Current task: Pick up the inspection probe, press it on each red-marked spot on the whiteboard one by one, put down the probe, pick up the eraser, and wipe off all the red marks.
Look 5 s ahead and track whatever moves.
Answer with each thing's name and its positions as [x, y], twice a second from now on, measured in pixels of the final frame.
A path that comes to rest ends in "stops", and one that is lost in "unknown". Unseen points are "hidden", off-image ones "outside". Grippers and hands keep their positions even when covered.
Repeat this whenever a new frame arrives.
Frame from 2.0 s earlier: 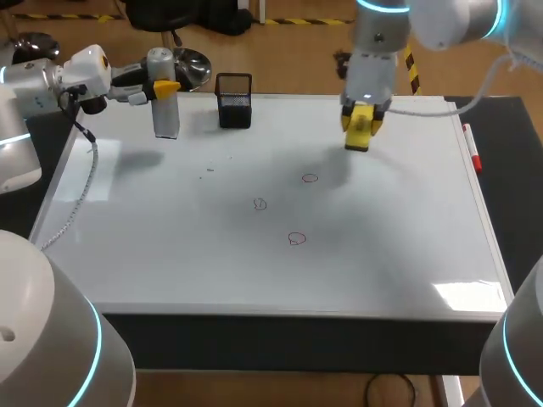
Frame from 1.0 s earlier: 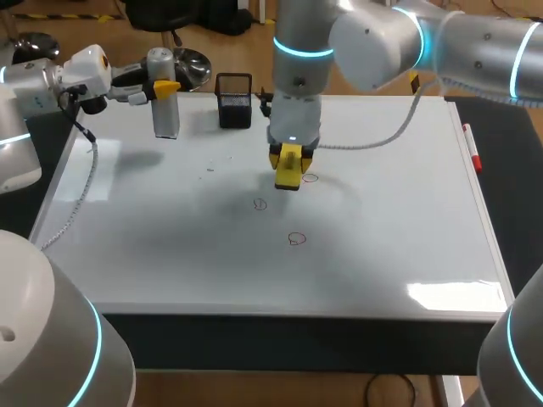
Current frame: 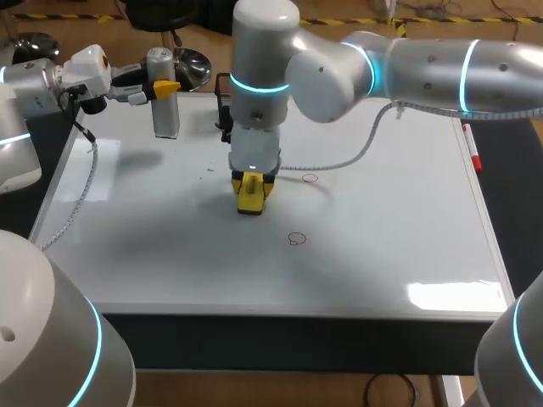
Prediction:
yellow whiteboard eraser: [252, 192] [259, 193] [271, 195] [271, 185] [254, 186] [243, 196] [254, 194] [266, 192] [272, 192] [256, 198] [251, 201]
robot's right gripper: [254, 190] [257, 195] [275, 196] [277, 186] [256, 185] [244, 196] [249, 195] [270, 195] [277, 189] [258, 191] [245, 204]

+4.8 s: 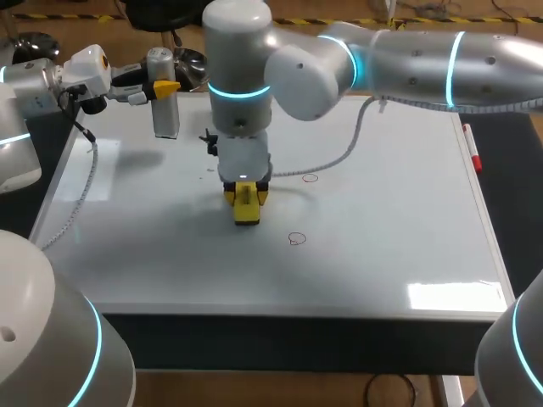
yellow whiteboard eraser: [246, 201] [257, 201] [268, 201] [274, 196] [306, 171] [339, 147] [364, 130] [379, 123] [393, 116] [402, 112] [402, 112]
grey cylindrical inspection probe: [164, 93] [164, 93] [164, 93] [164, 93] [164, 93] [164, 93] [164, 93] [164, 93] [164, 93] [177, 96] [211, 102]
robot's left gripper: [171, 73] [171, 73] [171, 73] [171, 73] [171, 73] [171, 73] [171, 73] [171, 73] [171, 73] [171, 73] [204, 81]
robot's right gripper: [248, 201] [250, 206] [273, 202] [276, 196] [291, 167] [333, 145] [379, 126] [400, 116] [405, 113] stops

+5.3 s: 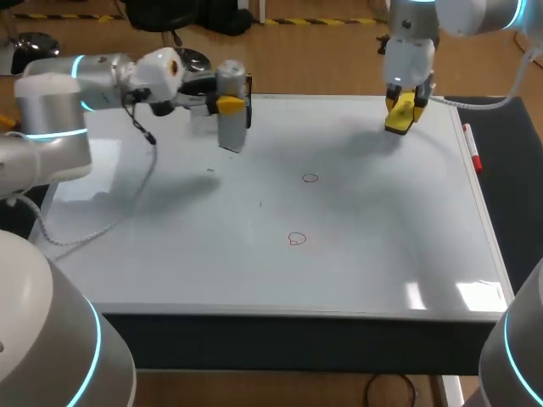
grey cylindrical inspection probe: [232, 106] [278, 122] [300, 134] [309, 136] [315, 137] [316, 138] [314, 139] [311, 138] [306, 131] [284, 116] [243, 106]
robot's left gripper: [243, 88] [291, 104] [312, 116] [324, 121] [327, 118] [327, 120] [324, 122] [321, 124] [318, 116] [295, 99] [251, 86]

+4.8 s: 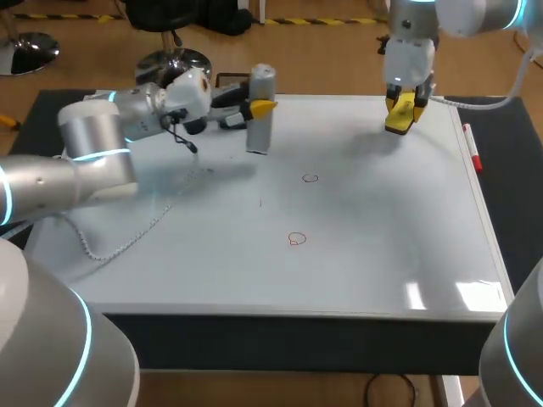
yellow whiteboard eraser: [402, 112] [402, 112] [402, 112] [402, 112] [396, 113] [371, 121] [334, 136] [318, 151] [302, 166] [308, 168] [326, 168]
grey cylindrical inspection probe: [260, 109] [217, 100] [194, 99] [189, 98] stops
robot's left gripper: [270, 92] [225, 82] [201, 81] [195, 79] stops
robot's right gripper: [406, 114] [406, 114] [406, 114] [406, 114] [404, 113] [375, 119] [336, 136] [316, 153] [303, 167] [308, 170] [328, 171]

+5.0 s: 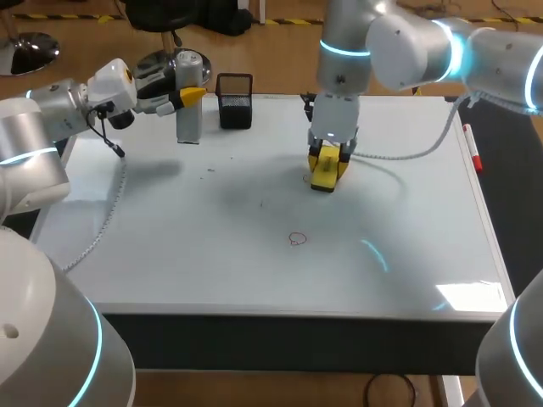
yellow whiteboard eraser: [326, 168] [313, 168] [300, 169] [297, 168] [305, 168] [325, 169] [331, 159] [338, 150] [354, 129] [374, 105] [380, 99]
robot's right gripper: [328, 171] [332, 167] [302, 166] [293, 170] [306, 172] [328, 172] [328, 163] [331, 155] [355, 126] [377, 107] [385, 101]

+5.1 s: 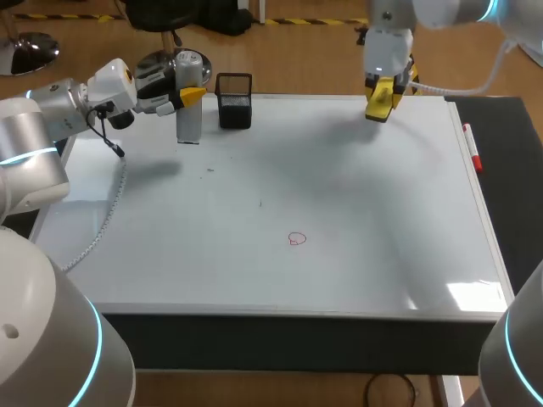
grey cylindrical inspection probe: [189, 98] [189, 98] [191, 99] [213, 123] [248, 159] [280, 187] [296, 198] [305, 202] stops
robot's left gripper: [195, 79] [195, 79] [196, 79] [217, 102] [255, 144] [292, 167] [311, 185] [317, 188] stops

